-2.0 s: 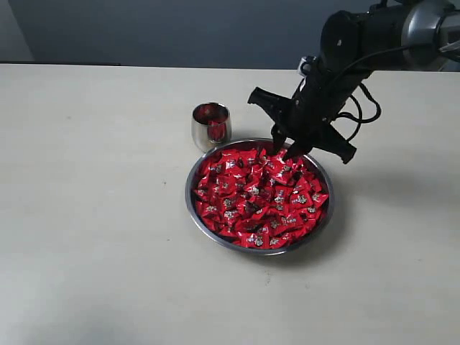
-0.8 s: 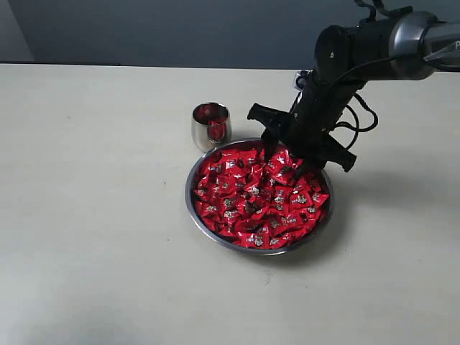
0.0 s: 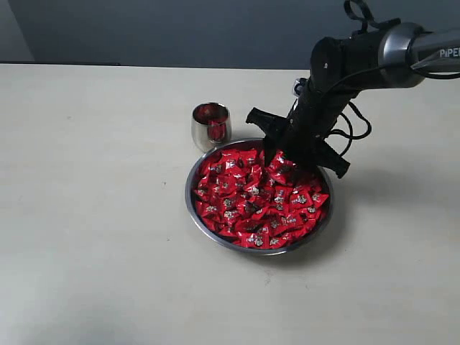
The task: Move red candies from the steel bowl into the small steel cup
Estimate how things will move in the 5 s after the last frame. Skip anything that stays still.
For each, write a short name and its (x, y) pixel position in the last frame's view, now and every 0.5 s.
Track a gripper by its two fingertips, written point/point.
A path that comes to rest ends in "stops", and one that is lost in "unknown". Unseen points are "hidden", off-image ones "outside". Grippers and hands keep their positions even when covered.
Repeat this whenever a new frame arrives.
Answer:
red wrapped candy: (281, 169) (285, 166) (277, 165) (276, 164) (276, 164) (276, 164) (278, 164) (280, 164) (283, 162) (287, 160) (272, 146)
robot's right gripper: (266, 165)/(289, 179) (277, 172)/(278, 172) (278, 157)/(280, 157) (281, 149)/(283, 150) (278, 153)/(285, 156) (260, 160)/(283, 171) (262, 169)/(285, 179) (273, 170)/(279, 172) (274, 171)/(279, 173) (279, 170)/(279, 170) (290, 149)/(290, 149)

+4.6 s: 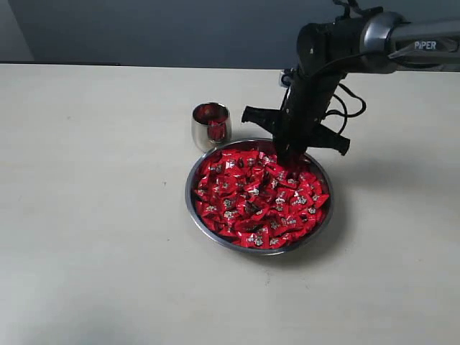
red wrapped candy: (288, 160) (268, 142) (248, 125) (226, 103) (211, 98) (209, 108) (209, 114) (210, 117) hidden hidden hidden
robot's right gripper: (281, 161)/(282, 161) (289, 151)/(289, 151) (250, 139)/(251, 139) (224, 91)/(224, 91) (211, 104)/(211, 104) (210, 115)/(210, 115) (200, 113)/(220, 116) (217, 90)/(217, 90) (232, 45)/(232, 45) (274, 78)/(274, 78) (363, 146)/(363, 146)

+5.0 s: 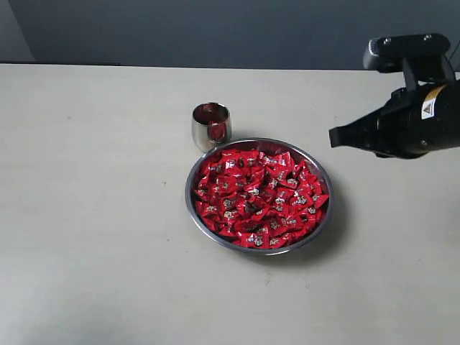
red wrapped candy: (290, 221) (290, 221) (290, 221) (290, 221) hidden (286, 217) (282, 190) (250, 107) (224, 97) (212, 107) (214, 113)
robot's right gripper: (363, 141)/(363, 141) (316, 183)/(316, 183) (299, 200)/(312, 194) (285, 215)/(305, 209) (280, 223)/(291, 217) (287, 218)/(287, 218) (292, 189)/(292, 189) (260, 95)/(260, 95) (225, 90)/(225, 90) (217, 101)/(218, 100) (214, 103)/(220, 101)

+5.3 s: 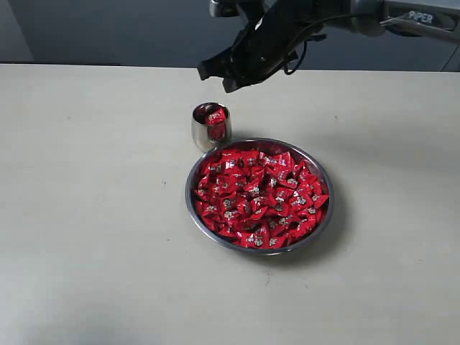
red wrapped candy: (257, 172) (257, 172) (257, 172) (257, 172) (257, 172) (257, 173) (258, 170) (260, 161) (254, 139) (219, 101) (202, 109)
robot's right gripper: (228, 87)/(228, 87) (285, 116)/(285, 116) (276, 152)/(276, 152) (264, 161)/(276, 158) (254, 161)/(273, 158) (250, 170)/(269, 167) (260, 168)/(260, 168) (261, 165)/(261, 165) (260, 131)/(260, 131) (213, 88)/(213, 88) (205, 99)/(205, 99)

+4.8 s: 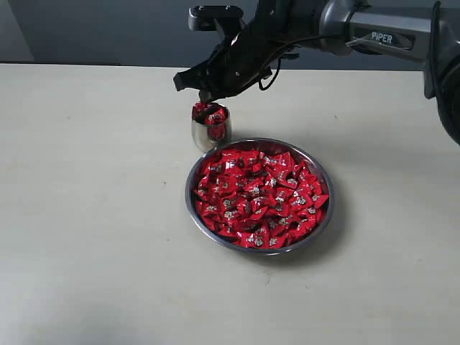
red wrapped candy: (200, 109) (204, 108) (206, 112) (205, 115) (206, 118) (207, 120) (207, 120) (207, 120) hidden hidden hidden
robot's right gripper: (203, 99)/(203, 99) (208, 97)/(208, 97) (210, 104)/(210, 104) (200, 105)/(216, 102) (207, 90)/(210, 89) (246, 96)/(246, 96) (298, 134)/(298, 134) (282, 160)/(282, 160) (264, 167)/(264, 167) (265, 159)/(265, 159) (246, 155)/(265, 146)

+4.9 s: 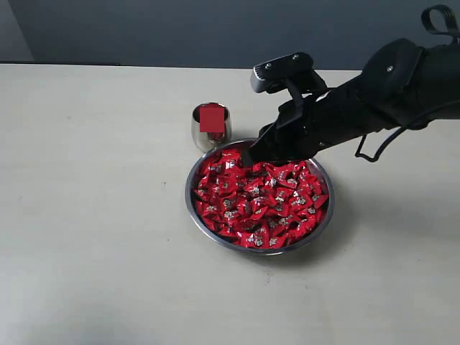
red wrapped candy: (254, 188) (254, 189) (253, 188) (253, 186) (253, 185) (234, 126) (218, 83) (212, 100) (206, 117) (208, 118) (210, 119)
robot's right gripper: (250, 156)/(265, 149) (248, 185)/(266, 176) (241, 178)/(259, 170) (246, 186)/(254, 182) (244, 176)/(244, 176) (242, 120)/(242, 120) (204, 73)/(204, 73) (202, 101)/(202, 101) (203, 116)/(203, 116) (201, 113)/(204, 112) (200, 101)/(211, 97)

